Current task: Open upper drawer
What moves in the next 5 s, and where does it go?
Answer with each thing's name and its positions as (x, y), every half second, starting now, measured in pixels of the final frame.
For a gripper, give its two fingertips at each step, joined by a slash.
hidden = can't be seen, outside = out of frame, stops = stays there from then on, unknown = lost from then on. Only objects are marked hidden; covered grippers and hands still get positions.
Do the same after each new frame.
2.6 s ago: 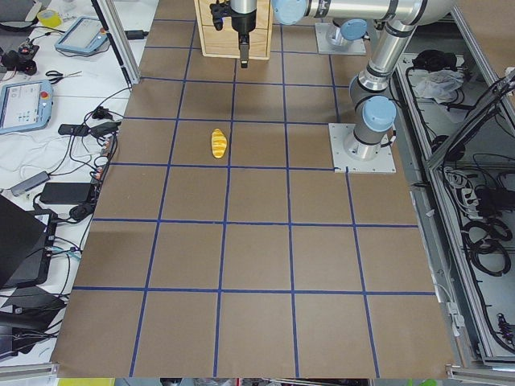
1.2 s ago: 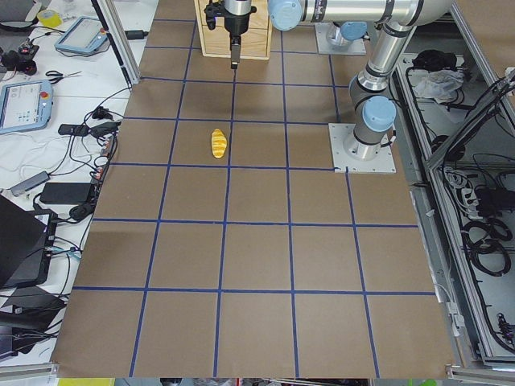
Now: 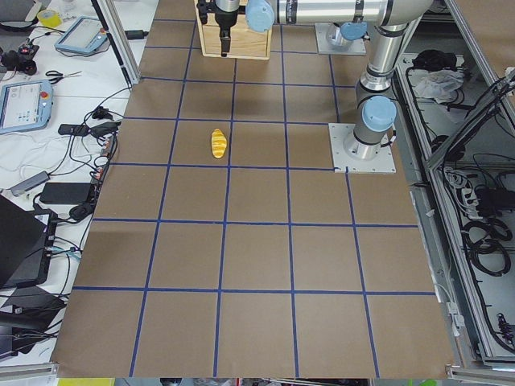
robot's left gripper: (226, 59)/(223, 41) (226, 44)/(222, 26) (229, 35)/(225, 16) (230, 29)/(226, 10) (233, 27)/(229, 9) (234, 28)/(230, 9) (234, 29)/(230, 11) (235, 30)/(230, 12) (234, 32)/(230, 14) stops

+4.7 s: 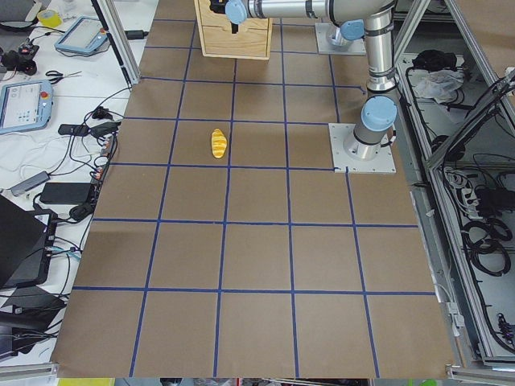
wooden upper drawer with black handle: (233, 6) (233, 8) (233, 9) (232, 10) (232, 13) (231, 17) (231, 20) (230, 22) stops
robot's left gripper: (233, 33)/(229, 15) (232, 34)/(227, 17) (229, 36)/(225, 18) (226, 39)/(221, 22) (223, 44)/(218, 26) (220, 47)/(215, 30) (218, 52)/(213, 34) (215, 55)/(211, 37) (214, 55)/(210, 37) (215, 50)/(211, 31) (214, 58)/(210, 39)

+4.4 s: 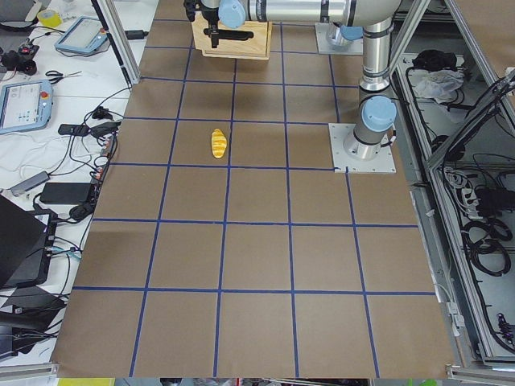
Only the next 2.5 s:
robot's left gripper: (216, 50)/(211, 32) (213, 56)/(210, 37) (215, 64)/(211, 46) (227, 70)/(224, 52) (237, 71)/(236, 55) (241, 71)/(239, 55)

